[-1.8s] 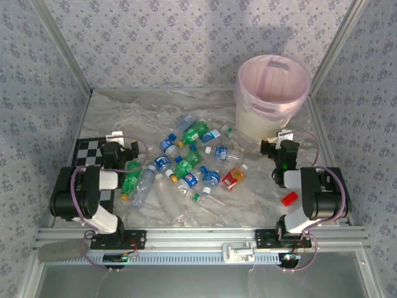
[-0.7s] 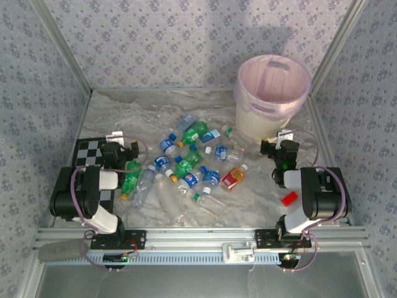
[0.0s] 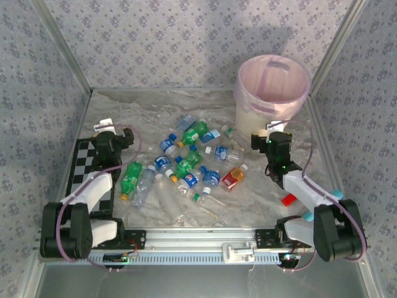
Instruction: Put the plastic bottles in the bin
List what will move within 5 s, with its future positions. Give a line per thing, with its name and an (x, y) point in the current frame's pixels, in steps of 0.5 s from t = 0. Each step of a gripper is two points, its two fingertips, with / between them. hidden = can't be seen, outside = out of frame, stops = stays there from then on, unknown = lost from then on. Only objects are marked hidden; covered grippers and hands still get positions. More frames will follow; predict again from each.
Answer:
amber bottle with red label: (233, 178) (233, 178) (233, 178) (232, 178) (235, 178) (233, 147) (249, 94) (261, 77) (264, 84) (264, 87) hidden
robot's left gripper: (102, 134)/(124, 128) (138, 138)/(157, 132) (158, 138)/(177, 135) (154, 137)/(174, 133) (149, 139)/(170, 134) (140, 142)/(160, 134) (137, 142)/(156, 133) (132, 145)/(151, 136) (129, 146)/(149, 136) (126, 148)/(146, 138) (132, 149)/(151, 140)
robot's right gripper: (258, 134)/(281, 134) (236, 150)/(257, 154) (233, 166)/(250, 179) (227, 169)/(240, 182) (232, 172)/(241, 181) (230, 144)/(240, 148) (232, 84)/(243, 84) (265, 69)/(276, 70) (258, 86)/(269, 88) (257, 79)/(275, 83) (260, 71)/(284, 75)

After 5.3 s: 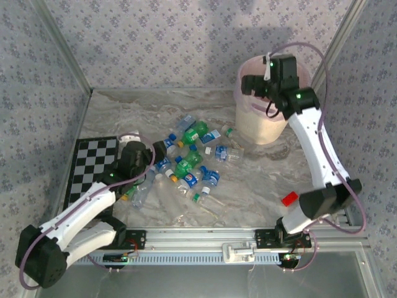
tall clear bottle with yellow label: (170, 198) (170, 198) (169, 199) (166, 200) (161, 191) (165, 165) (180, 142) (193, 134) (206, 125) (220, 117) (235, 108)
robot's left gripper: (140, 151)/(160, 144) (154, 183)/(176, 182) (154, 196)/(177, 196) (156, 200)/(177, 200) (160, 197)/(171, 197) (156, 158)/(166, 157) (181, 146)/(190, 148) (189, 150)/(198, 154) (183, 145)/(203, 152) (164, 144)/(184, 148) (139, 150)/(160, 147)
robot's right gripper: (248, 82)/(274, 82) (223, 121)/(246, 118) (221, 121)/(244, 120) (220, 123)/(243, 123) (218, 124)/(241, 123) (204, 132)/(224, 130) (190, 136)/(204, 134) (187, 139)/(195, 138) (198, 127)/(206, 127) (225, 85)/(236, 85) (272, 53)/(287, 54)

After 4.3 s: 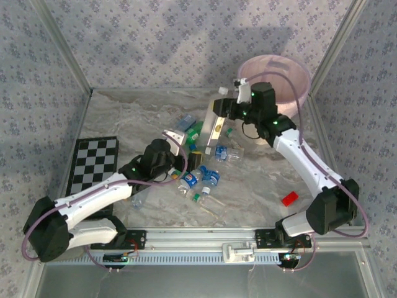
tall clear bottle with yellow label: (213, 120) (229, 112) (245, 103) (261, 95) hidden hidden hidden hidden hidden hidden hidden
green bottle with yellow cap: hidden hidden hidden (130, 179) (130, 179) (130, 179) (130, 179) (130, 179) (131, 179) (132, 178) (133, 171)
bluish clear bottle with white cap: (143, 187) (143, 187) (143, 187) (143, 187) (143, 187) (143, 187) (143, 187) (143, 187) (145, 187) (152, 189) (159, 190)
robot's left gripper: (179, 144)/(199, 153) (145, 146)/(167, 144) (135, 152)/(156, 146) (131, 154)/(151, 147) (130, 155)/(150, 148) (125, 161)/(146, 153) (117, 173)/(139, 165) (116, 181)/(136, 173) (121, 183)/(138, 176) (124, 186)/(140, 180) (129, 181)/(141, 177)
robot's right gripper: (213, 104)/(223, 104) (252, 60)/(265, 60) (275, 51)/(290, 52) (256, 83)/(268, 84) (251, 86)/(270, 88) (254, 77)/(278, 80) (225, 100)/(248, 100) (198, 125)/(220, 122) stops

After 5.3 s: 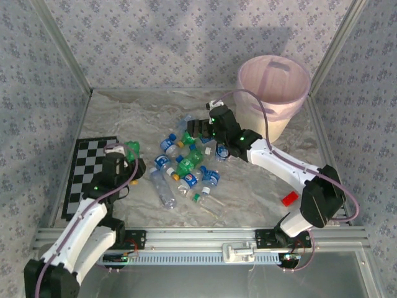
green bottle with yellow cap: (133, 161) (153, 153) (173, 143) (189, 125) (205, 107) (229, 96) (256, 87) (262, 90) (260, 96) (258, 99) hidden
robot's left gripper: (129, 166)/(141, 162) (153, 155)/(163, 155) (168, 148)/(178, 150) (166, 147)/(181, 150) (154, 146)/(174, 147) (151, 151)/(171, 150) (143, 152)/(163, 147) (136, 157)/(155, 149) (136, 158)/(156, 151) (141, 159)/(161, 155) (141, 156)/(161, 150)
robot's right gripper: (192, 124)/(213, 122) (173, 132)/(188, 127) (166, 134)/(178, 130) (167, 134)/(174, 132) (197, 103)/(208, 101) (246, 60)/(261, 59) (272, 60)/(287, 61) (256, 83)/(269, 84) (253, 84)/(270, 86) (249, 76)/(270, 77) (214, 109)/(236, 100)

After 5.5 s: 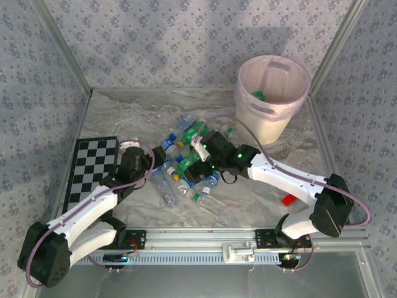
clear bottle with green neck band: (209, 204) (209, 204) (209, 204) (210, 204) (207, 186) (220, 122) (240, 82) (268, 78) (265, 86) hidden hidden
robot's left gripper: (141, 157)/(160, 149) (142, 159)/(162, 151) (142, 156)/(161, 149) (141, 155)/(160, 148) (130, 153)/(148, 143) (123, 157)/(140, 146) (130, 158)/(148, 148) (135, 156)/(152, 147) (137, 157)/(154, 148) (137, 158)/(154, 149) (141, 159)/(158, 151)
robot's right gripper: (188, 173)/(204, 160) (201, 200)/(218, 186) (202, 209)/(217, 196) (205, 209)/(213, 200) (198, 191)/(208, 184) (201, 126)/(211, 123) (239, 65)/(252, 64) (262, 73)/(275, 73) (258, 89)/(270, 89) (255, 79)/(276, 80) (241, 77)/(266, 75)

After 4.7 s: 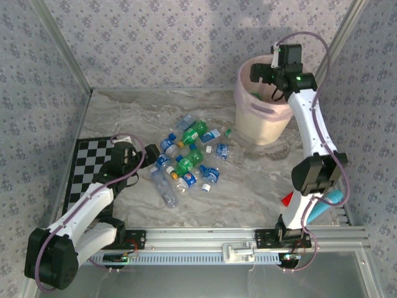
bluish clear bottle with white cap: (164, 189) (164, 189) (164, 189) (162, 189) (159, 187) (150, 172) (155, 143) (178, 133) (190, 130) (202, 126) (215, 115)
robot's left gripper: (137, 158)/(155, 149) (148, 163)/(166, 156) (153, 189)/(172, 185) (153, 198)/(174, 195) (153, 198)/(166, 196) (149, 181)/(158, 178) (157, 151)/(165, 149) (179, 142)/(186, 143) (181, 143)/(189, 145) (174, 140)/(190, 143) (143, 151)/(161, 142)
robot's right gripper: (256, 71)/(280, 73) (220, 99)/(243, 93) (197, 126)/(218, 118) (192, 123)/(214, 114) (193, 124)/(215, 115) (193, 125)/(214, 117) (186, 122)/(204, 116) (180, 124)/(192, 121) (176, 124)/(184, 123) (182, 122)/(189, 122) (220, 92)/(228, 91)

